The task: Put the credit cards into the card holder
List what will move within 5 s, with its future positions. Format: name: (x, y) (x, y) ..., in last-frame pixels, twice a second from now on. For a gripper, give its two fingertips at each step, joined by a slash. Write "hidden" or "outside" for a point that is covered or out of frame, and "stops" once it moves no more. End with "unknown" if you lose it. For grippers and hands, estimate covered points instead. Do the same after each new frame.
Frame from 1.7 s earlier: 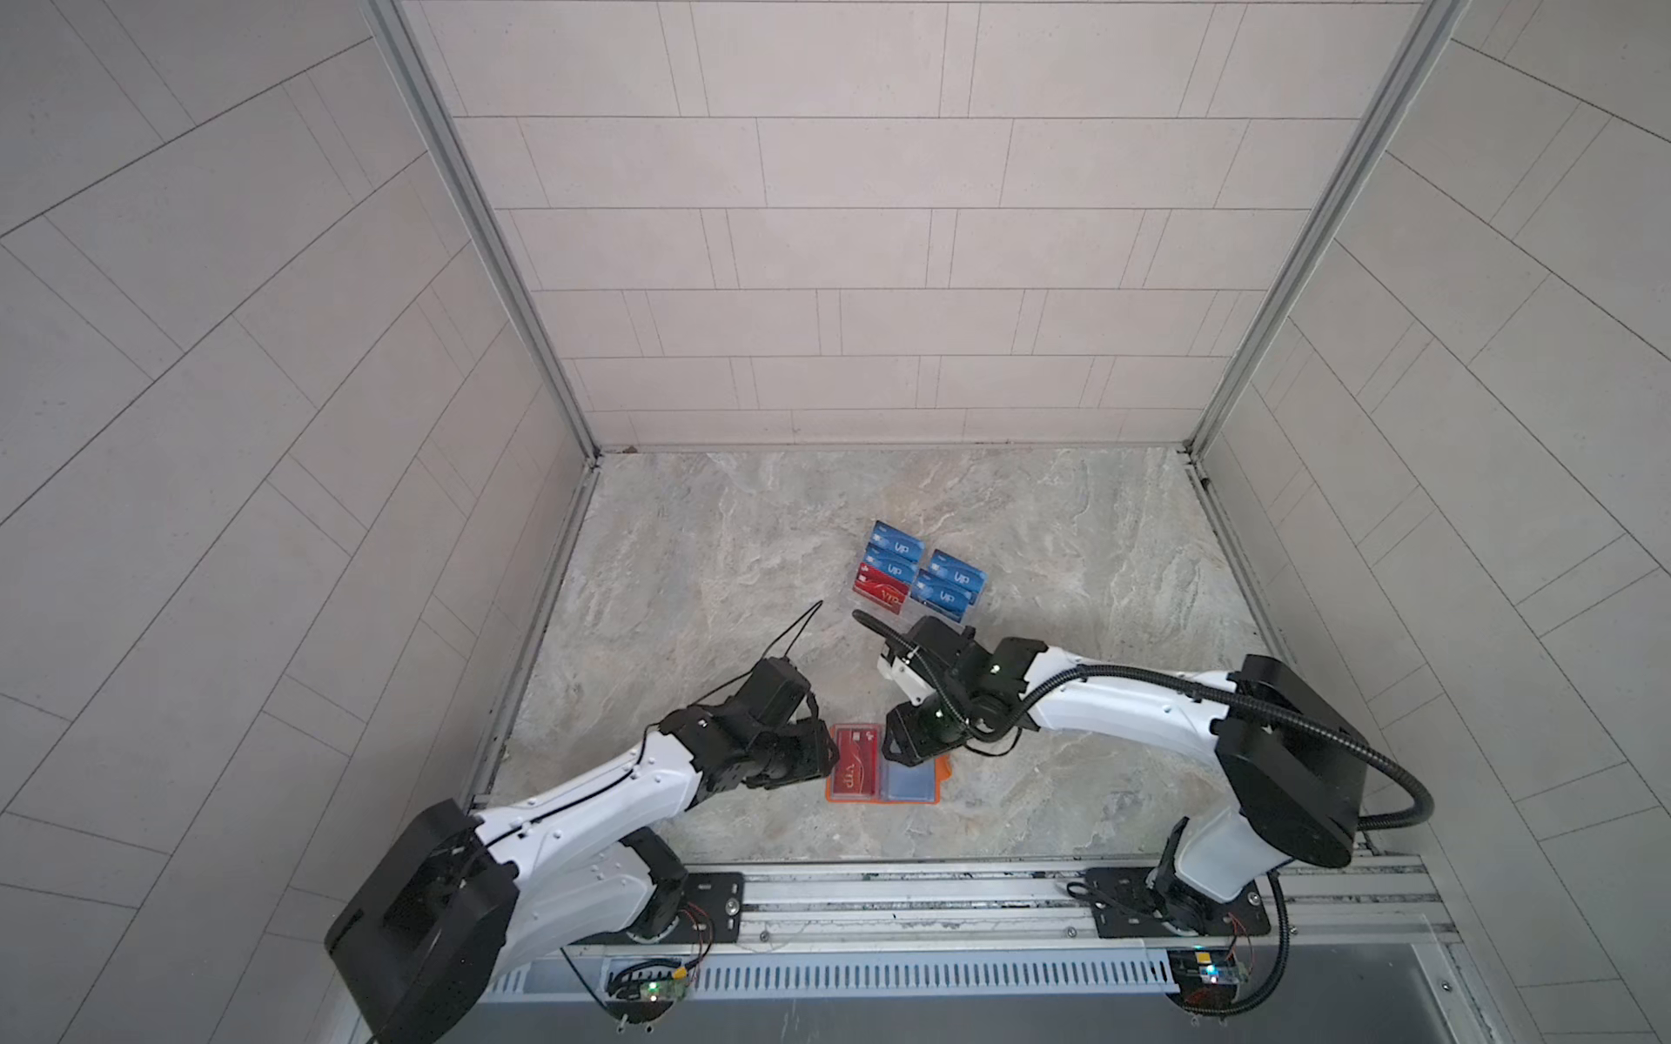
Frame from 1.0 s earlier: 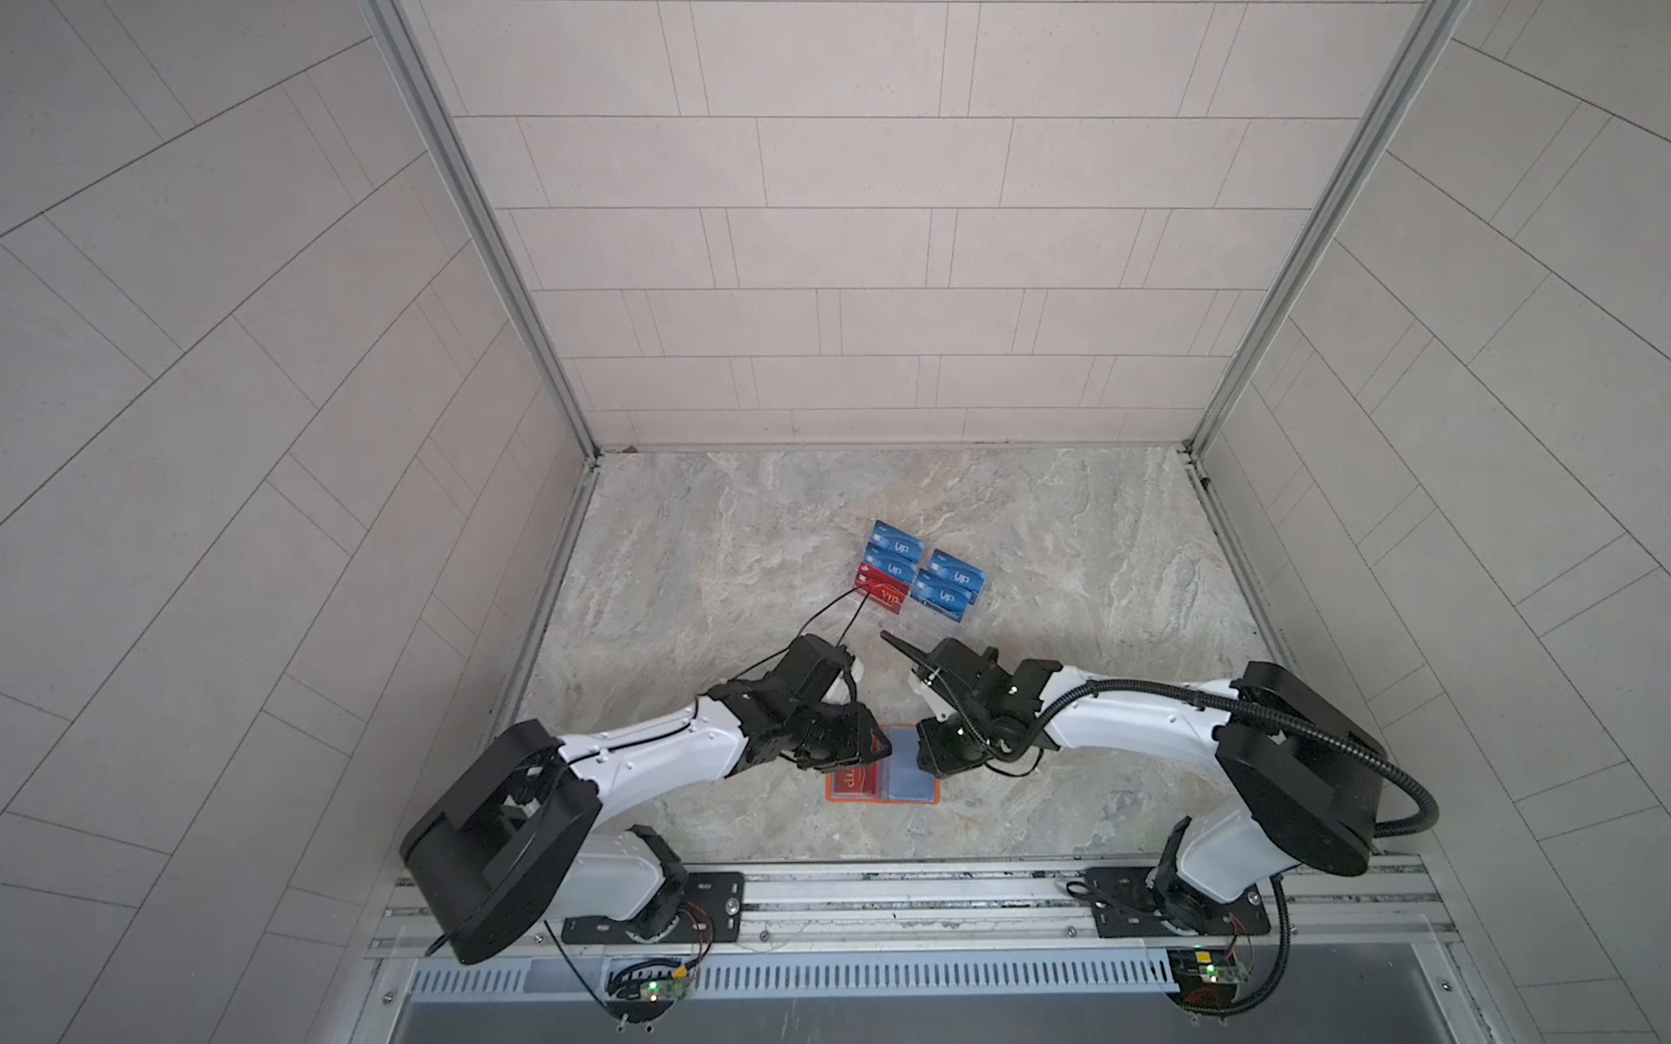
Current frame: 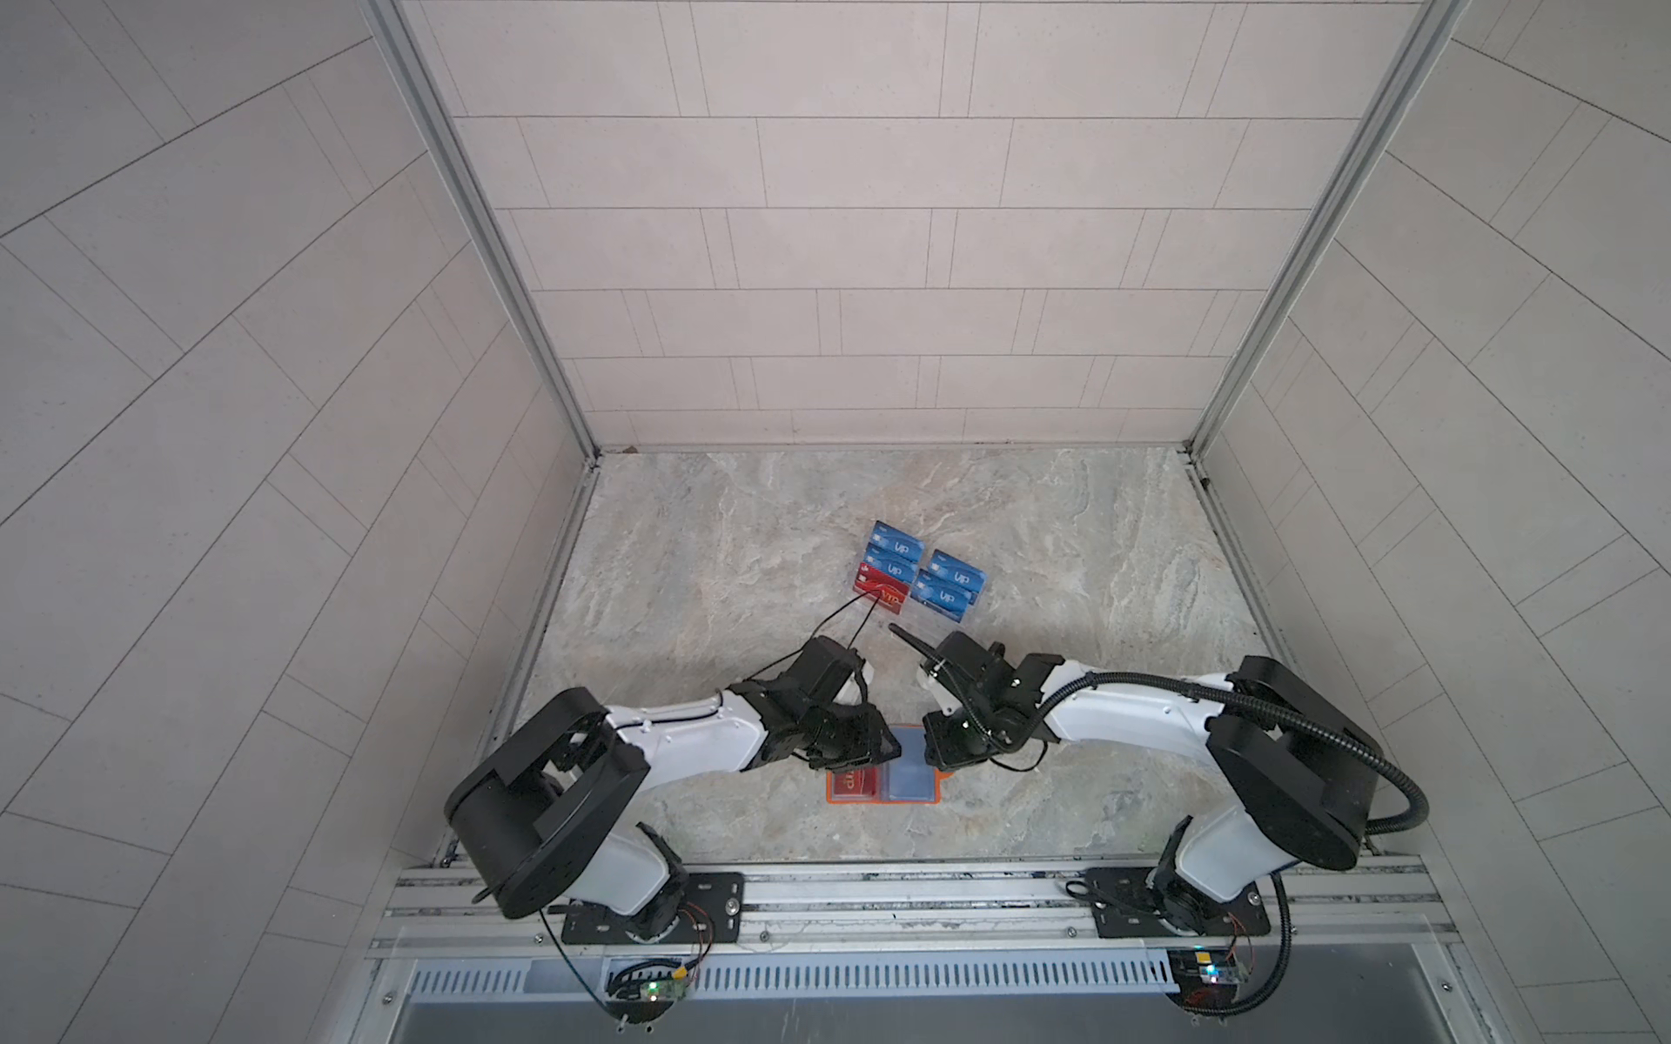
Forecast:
left gripper: (901, 757)/(898, 746) (905, 757)/(901, 746) (908, 757)/(904, 745) (910, 757)/(905, 745) (906, 760)/(903, 751) (901, 765)/(898, 757) (901, 765)/(898, 757) (900, 765)/(899, 755) (888, 765)/(893, 748) (835, 754)/(841, 741) (842, 760)/(846, 747)
right gripper: (927, 757)/(935, 765) (927, 757)/(935, 765) (927, 757)/(935, 765) (927, 756)/(935, 764) (927, 750)/(935, 758) (926, 748)/(934, 755) (923, 751)/(930, 761) (915, 750)/(920, 766) (902, 753)/(908, 770) (869, 762)/(877, 770) (869, 696)/(880, 707)

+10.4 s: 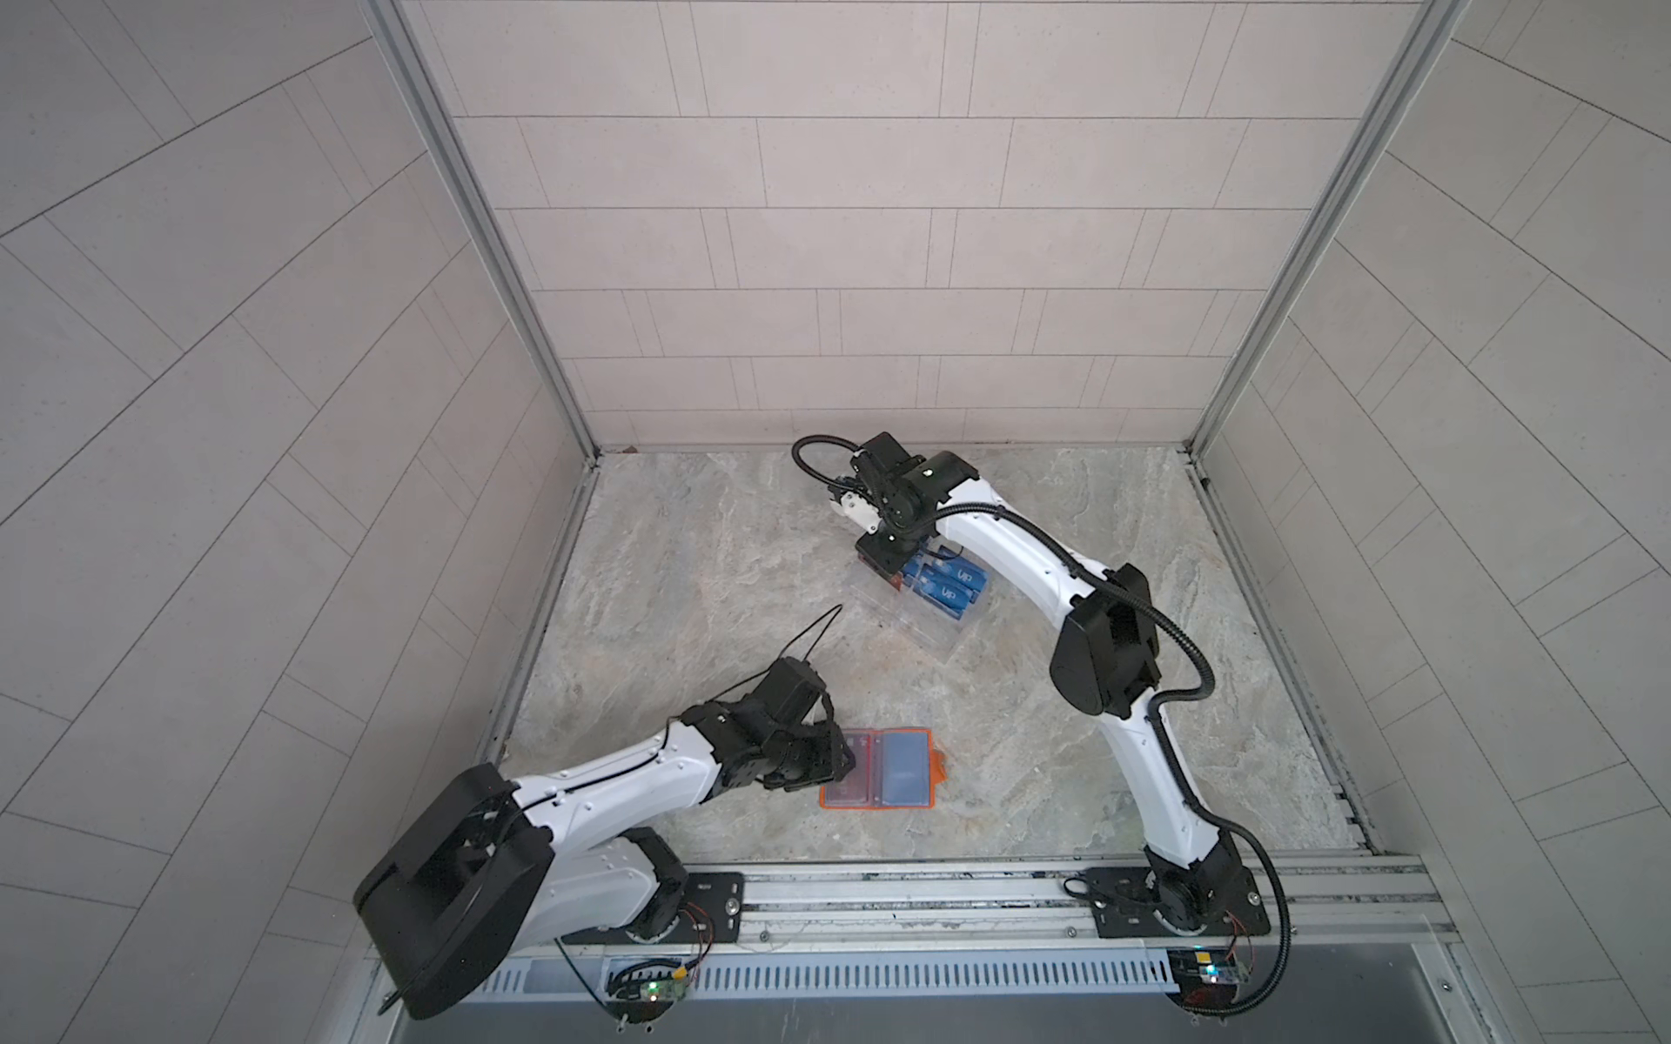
red credit card: (880, 566) (878, 572) (892, 647) (888, 713) (885, 765) (888, 767) (887, 767) (883, 762) (871, 759) stops
right gripper: (875, 564)/(882, 574) (886, 563)/(893, 571) (900, 634)/(905, 642) (895, 699)/(900, 707) (890, 752)/(895, 760) (895, 754)/(901, 762) (895, 753)/(900, 761) (891, 749)/(896, 757) (880, 749)/(885, 756) stops

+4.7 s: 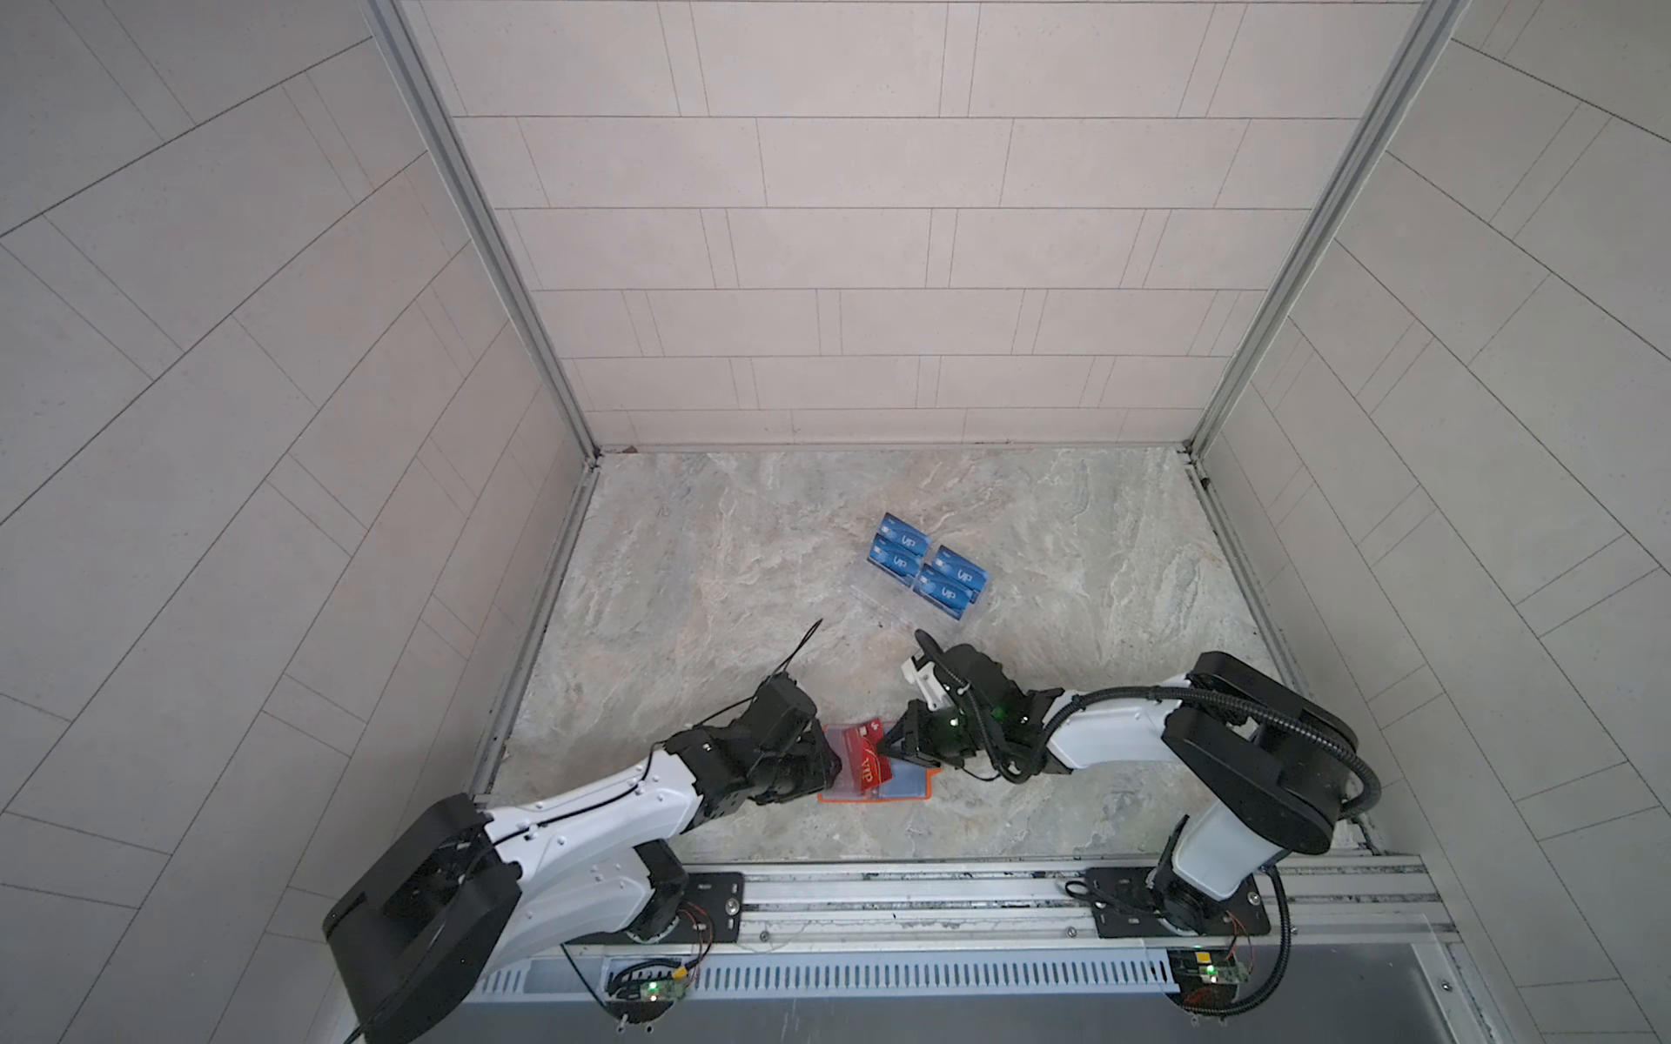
left gripper: (841, 770)/(841, 760) (843, 772)/(843, 761) (846, 774)/(846, 763) (848, 774)/(848, 764) (865, 771)/(865, 759) (896, 762)/(898, 749) (909, 756)/(911, 744) stops
right gripper: (877, 746)/(882, 754) (871, 756)/(877, 764) (864, 765)/(871, 773) (866, 765)/(874, 773) (899, 748)/(906, 755) (918, 753)/(925, 761) (922, 757)/(930, 765) stops

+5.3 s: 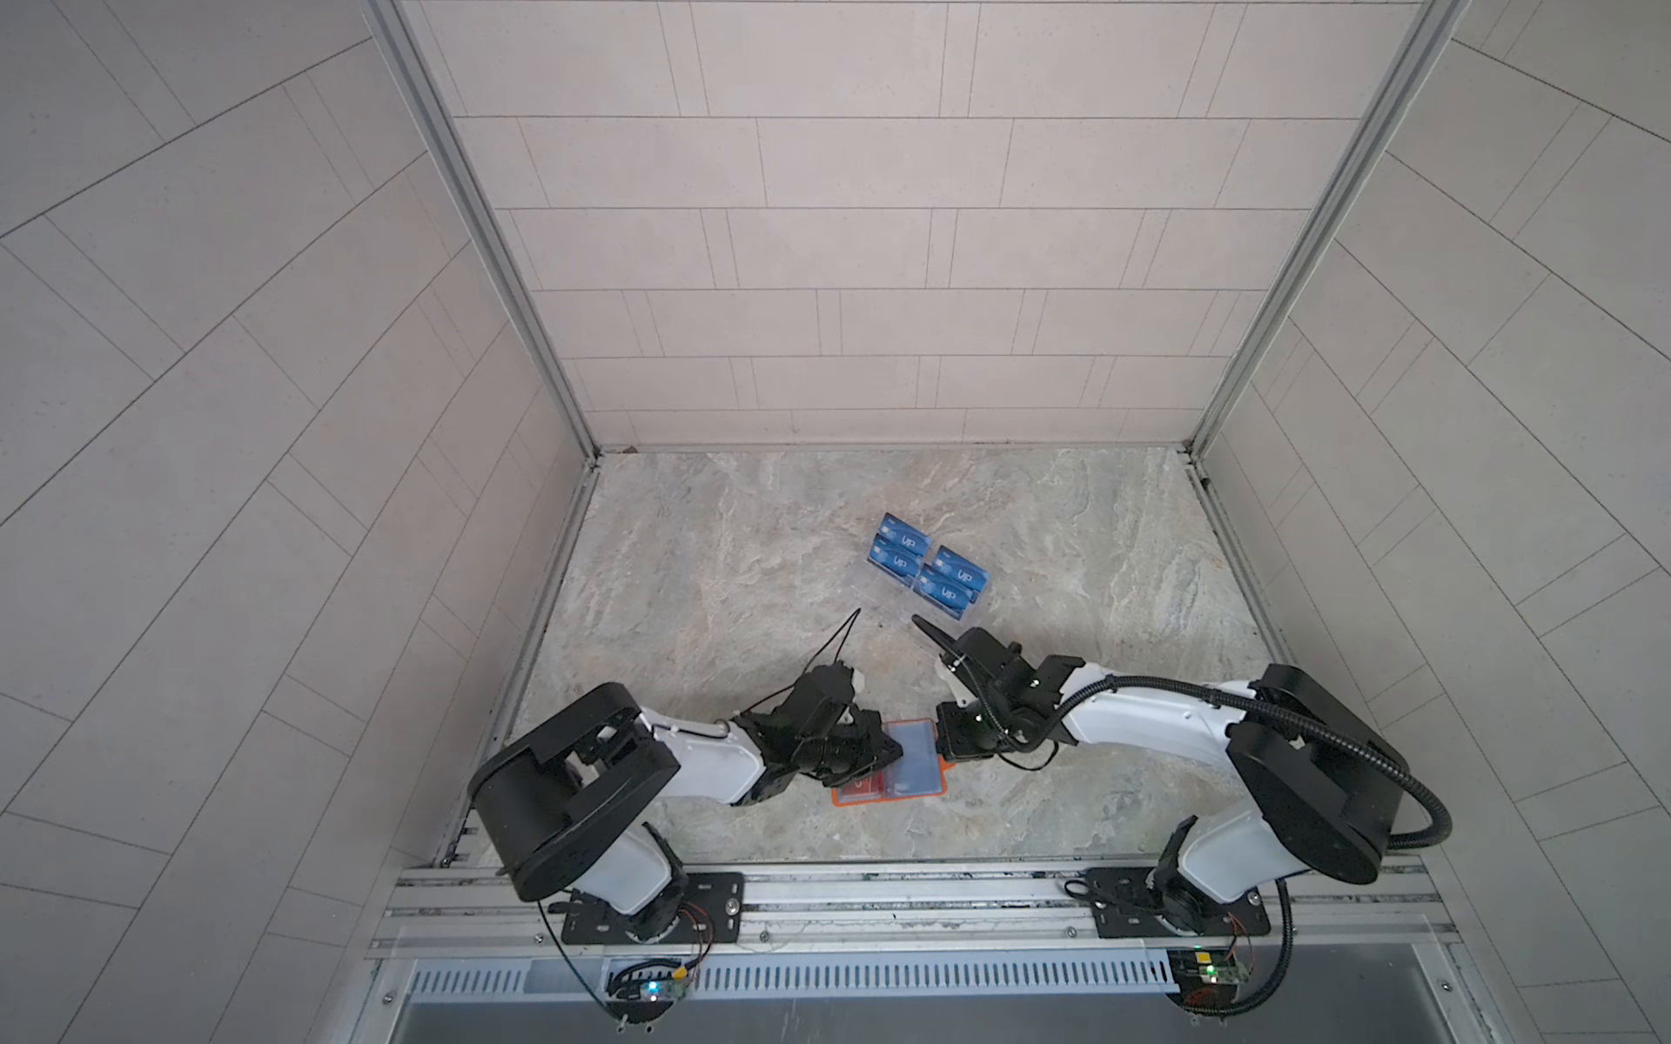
left gripper: (903, 754)/(901, 746) (906, 760)/(903, 753) (904, 765)/(901, 758) (905, 767)/(903, 760) (906, 767)/(903, 760) (908, 767)/(911, 755) (872, 762)/(882, 745) (843, 767)/(851, 751) (855, 775)/(856, 766) (861, 765)/(861, 755) (862, 762)/(862, 751)
right gripper: (937, 746)/(945, 754) (935, 745)/(943, 753) (937, 752)/(944, 760) (933, 750)/(941, 758) (925, 747)/(933, 764) (919, 749)/(927, 770) (885, 759)/(893, 770) (865, 767)/(873, 775) (872, 692)/(879, 700) (916, 574)/(926, 589) (929, 562)/(942, 580)

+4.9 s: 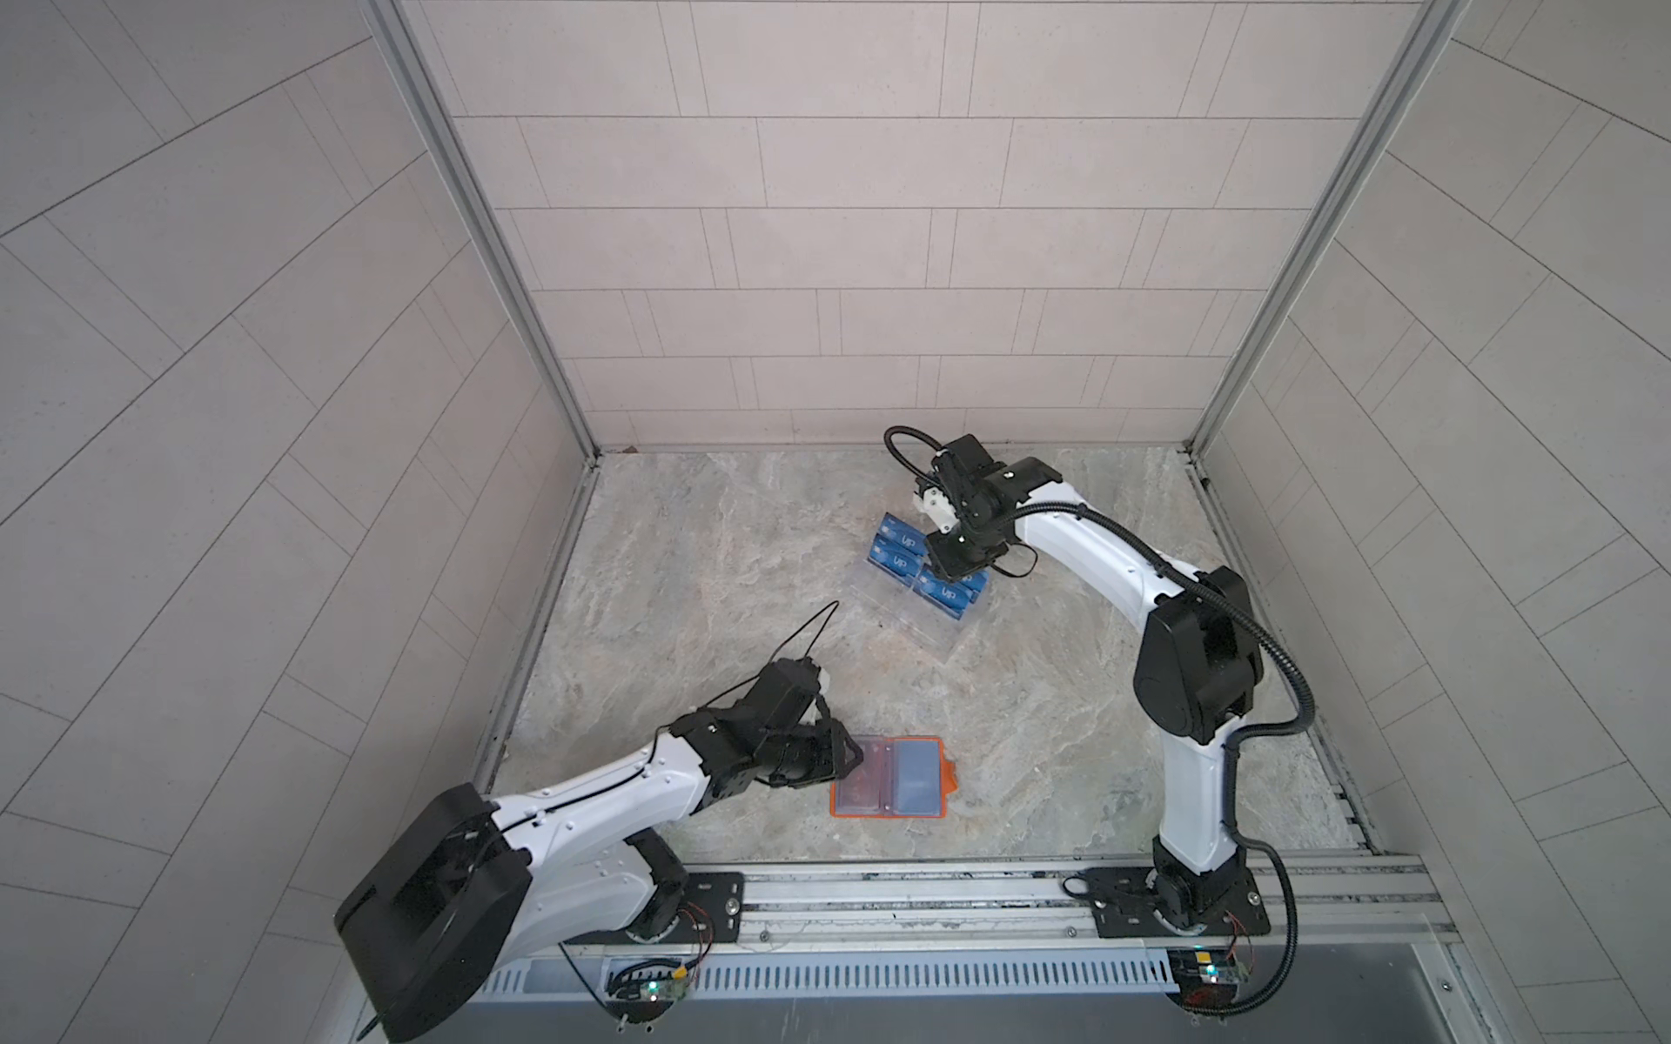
blue credit card: (940, 595) (940, 595) (940, 595) (940, 595) (940, 595) (936, 586) (926, 596) (914, 701) (912, 749) (909, 775) (907, 782)
right gripper: (930, 561)/(943, 579) (924, 565)/(939, 583) (919, 567)/(935, 585) (921, 571)/(935, 588) (924, 577)/(935, 590) (930, 573)/(937, 581) (926, 580)/(934, 588) (912, 678)/(919, 686) (913, 726)/(921, 734) (908, 752)/(916, 760) (906, 759)/(914, 767)

